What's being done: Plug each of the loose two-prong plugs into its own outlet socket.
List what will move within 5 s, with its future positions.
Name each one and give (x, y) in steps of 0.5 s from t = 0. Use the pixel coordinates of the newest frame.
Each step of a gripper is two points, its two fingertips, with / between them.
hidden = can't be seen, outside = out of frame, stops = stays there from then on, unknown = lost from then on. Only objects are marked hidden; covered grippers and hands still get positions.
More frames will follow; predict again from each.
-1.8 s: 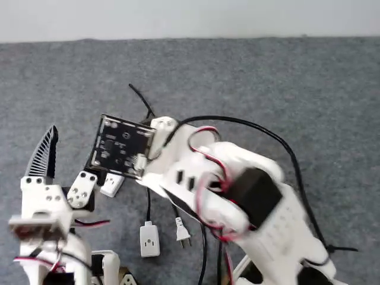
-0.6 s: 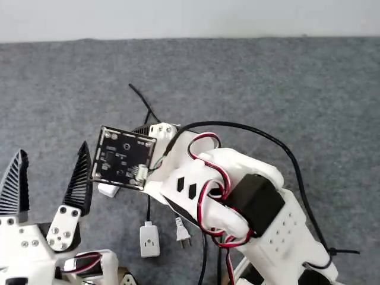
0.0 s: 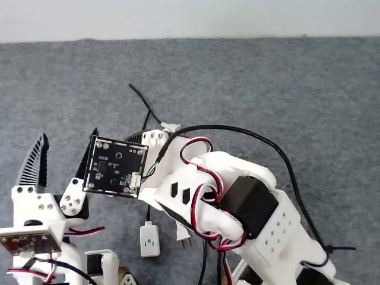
left gripper: (44, 133)/(96, 127) (50, 133)/(98, 128) (47, 132)/(93, 126) (26, 131)/(65, 117) (24, 135)/(59, 119) (41, 138)/(74, 124) (47, 136)/(81, 124) stops
right gripper: (106, 150)/(101, 165) (106, 151)/(101, 166) (103, 153)/(99, 168) (139, 152)/(132, 167) (169, 156)/(158, 173) (195, 168)/(182, 185) (206, 177)/(196, 195) (207, 183)/(200, 201) (207, 184)/(201, 203) stops

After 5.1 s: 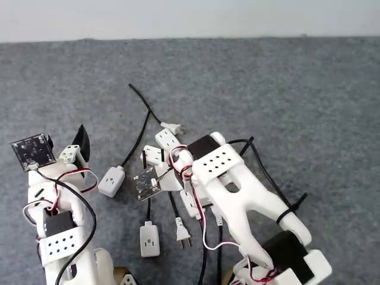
white outlet socket with black cord: (192, 202) (192, 202) (192, 202) (192, 202) (191, 203) (192, 207) (194, 210) (195, 212) (197, 214) (189, 207) (187, 200)
white two-prong plug with black cord: (182, 232) (182, 232) (182, 232) (182, 232) (182, 232) (182, 232) (182, 232) (182, 232) (182, 232) (176, 233) (167, 232)
right gripper: (208, 184)/(202, 205) (208, 184)/(202, 205) (203, 186)/(198, 207) (204, 183)/(200, 203) (201, 185)/(196, 204) (200, 188)/(197, 208) (201, 192)/(199, 212) (203, 196)/(201, 217) (204, 200)/(202, 221) (199, 194)/(194, 210) (197, 181)/(184, 197)

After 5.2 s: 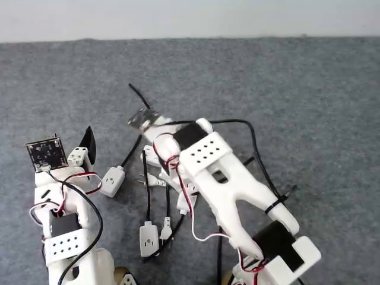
white outlet socket with black cord: (188, 198) (188, 198) (188, 198) (188, 198) (188, 198) (190, 200) (191, 199) (199, 196) (237, 171) (286, 150) (308, 148)
white two-prong plug with black cord: hidden hidden (217, 213) hidden (217, 213) (217, 212) hidden hidden (236, 197) stops
right gripper: (195, 176)/(180, 191) (204, 176)/(185, 190) (207, 176)/(186, 189) (197, 176)/(174, 191) (202, 187)/(174, 199) (207, 194)/(178, 204) (201, 195)/(180, 203) (208, 188)/(188, 195) (246, 164)/(226, 167) (295, 149)/(276, 144) (318, 148)/(299, 141)

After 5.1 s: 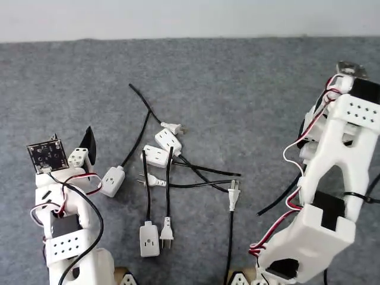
white outlet socket with black cord: (311, 148) (337, 102) hidden (379, 96) stops
white two-prong plug with black cord: (234, 195) (234, 195) (234, 195) (234, 195) (234, 195) (234, 195) (234, 195) (233, 195) (231, 191) (229, 187) (216, 157)
right gripper: (321, 149)/(302, 141) (350, 100)/(331, 92) (353, 134)/(316, 129) (337, 154)/(276, 159) (300, 156)/(238, 174) (281, 167)/(229, 186) (268, 181)/(227, 200) (256, 192)/(225, 209) (245, 191)/(225, 201) (235, 190)/(226, 194) (222, 158)/(211, 163)

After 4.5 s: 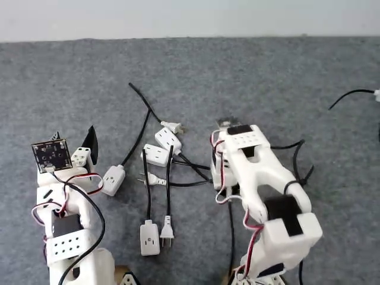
white two-prong plug with black cord: (229, 187) (216, 157) (202, 139) (188, 156) (167, 165) (162, 167) (161, 167) (161, 167) (161, 166) (164, 170) (175, 177)
left gripper: (58, 131)/(93, 125) (61, 131)/(96, 125) (72, 131)/(107, 126) (102, 135)/(139, 137) (119, 141)/(156, 155) (119, 146)/(158, 162) (123, 147)/(160, 163) (119, 144)/(155, 159) (116, 141)/(151, 153) (112, 140)/(147, 151) (90, 135)/(127, 139)
right gripper: (235, 190)/(226, 194) (222, 158)/(211, 163) (208, 137)/(196, 143) (193, 154)/(183, 162) (174, 164)/(167, 172) (169, 166)/(162, 174) (169, 166)/(162, 174) (170, 166)/(164, 174) (171, 166)/(165, 175) (173, 168)/(167, 177) (185, 173)/(180, 182)

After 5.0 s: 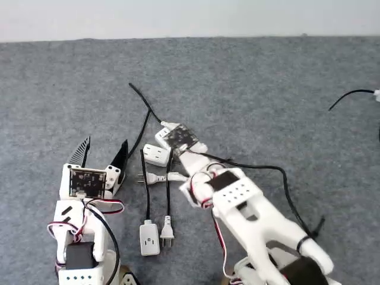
white two-prong plug with black cord: (175, 177) (173, 173) (171, 172) hidden hidden hidden hidden hidden hidden hidden (172, 162)
white outlet socket with black cord: (156, 156) (156, 156) (156, 156) (156, 156) (152, 159) (151, 160) stops
right gripper: (185, 173)/(180, 182) (183, 171)/(178, 180) (180, 170)/(175, 179) (176, 172)/(170, 180) (171, 176)/(165, 184) (173, 177)/(167, 184) (175, 176)/(169, 184) (178, 176)/(172, 183) (178, 172)/(172, 179) (177, 169)/(171, 177) (182, 167)/(176, 175)

